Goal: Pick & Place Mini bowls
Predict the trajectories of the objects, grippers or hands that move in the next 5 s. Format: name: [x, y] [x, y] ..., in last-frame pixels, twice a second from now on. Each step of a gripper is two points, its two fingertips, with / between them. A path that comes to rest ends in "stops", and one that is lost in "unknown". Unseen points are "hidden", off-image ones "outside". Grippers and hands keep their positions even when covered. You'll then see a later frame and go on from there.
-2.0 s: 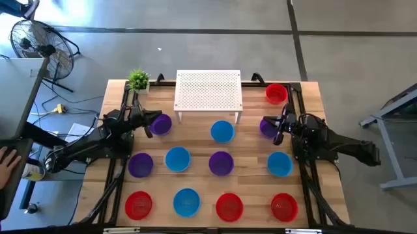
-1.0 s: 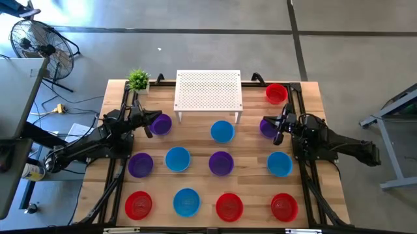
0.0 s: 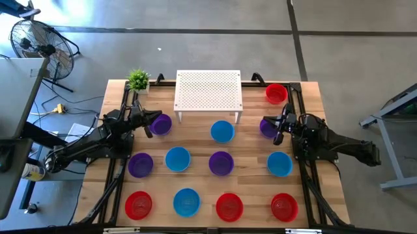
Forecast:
robot's left gripper: [163, 113]/[163, 113] [162, 112]/[162, 112] [162, 112]/[162, 112] [163, 113]/[163, 113] [161, 117]/[161, 117] [165, 119]/[165, 119] [166, 127]/[166, 127] [163, 127]/[166, 132] [164, 128]/[166, 134] [164, 126]/[167, 132] [164, 130]/[165, 132]

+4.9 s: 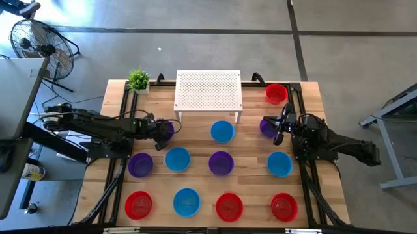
purple mini bowl: [163, 130] [162, 131] [162, 131] [162, 132] [163, 129] [175, 109] [185, 91] [189, 82] [192, 74] [192, 76] [194, 78]
robot's left gripper: [164, 129]/[165, 132] [166, 122]/[166, 123] [162, 115]/[165, 120] [162, 121]/[163, 125] [161, 121]/[161, 122] [170, 100]/[170, 100] [184, 76]/[184, 76] [184, 73]/[184, 73] [182, 73]/[183, 73] [182, 73]/[183, 73] [185, 68]/[187, 69]

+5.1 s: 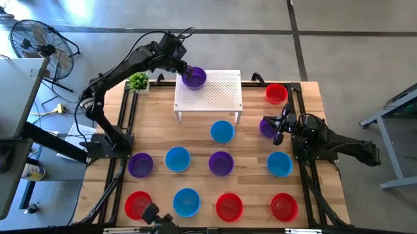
robot's left gripper: [185, 66]/[187, 66] [183, 72]/[183, 72] [186, 104]/[186, 104] [189, 111]/[189, 111] [179, 110]/[179, 110] [174, 119]/[174, 119] stops
robot's right gripper: [264, 118]/[264, 118] [264, 118]/[264, 118] [264, 118]/[264, 118] [264, 118]/[264, 118] [264, 116]/[264, 116] [263, 121]/[263, 121] [258, 131]/[259, 130] [257, 141]/[258, 138] [266, 161]/[269, 154] [272, 170]/[275, 163] [269, 168]/[272, 164]

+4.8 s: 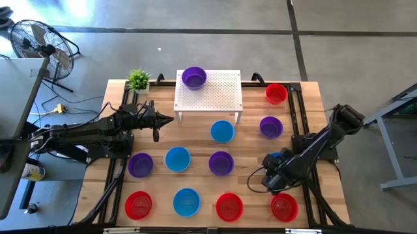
blue mini bowl: [278, 164] [278, 165] [278, 165] [269, 157] [248, 135] [226, 112] [216, 100] [214, 95] stops
robot's right gripper: [269, 169]/[272, 164] [279, 159]/[282, 154] [273, 155]/[275, 148] [271, 159]/[272, 155] [261, 160]/[261, 160] [232, 111]/[232, 111] [221, 93]/[221, 93] [222, 90]/[223, 90] [224, 89]/[224, 89] [221, 89]/[222, 88] [223, 85]/[226, 82]

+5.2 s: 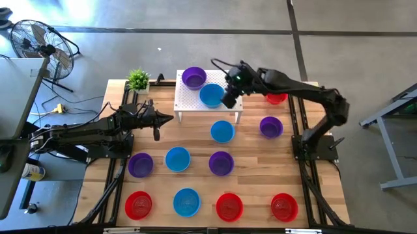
red mini bowl: [284, 207] [284, 207] [284, 207] [285, 209] [285, 211] [285, 212] [285, 213] [285, 213] [281, 213] [270, 196] [261, 162]
robot's right gripper: [227, 88]/[229, 86] [241, 117]/[241, 117] [254, 153]/[254, 151] [271, 181]/[272, 174] [281, 191]/[283, 183] [282, 197]/[283, 187] [279, 203]/[280, 193] [279, 204]/[279, 196] [279, 202]/[279, 201] [269, 186]/[269, 185] [267, 150]/[267, 150]

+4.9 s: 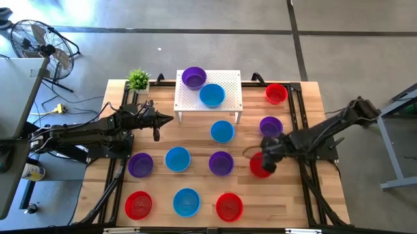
red mini bowl: [262, 165] [259, 151] [257, 149] [256, 149] [255, 149] [254, 149] [253, 149] [253, 150] [252, 150] [246, 152] [244, 133]
robot's right gripper: [266, 155]/[266, 155] [265, 143]/[265, 143] [262, 142]/[263, 140] [253, 153]/[254, 150] [255, 166]/[256, 158] [253, 163]/[253, 163] [248, 163]/[248, 163] [251, 167]/[252, 159] [251, 164]/[251, 162] [245, 166]/[245, 166] [242, 145]/[242, 145]

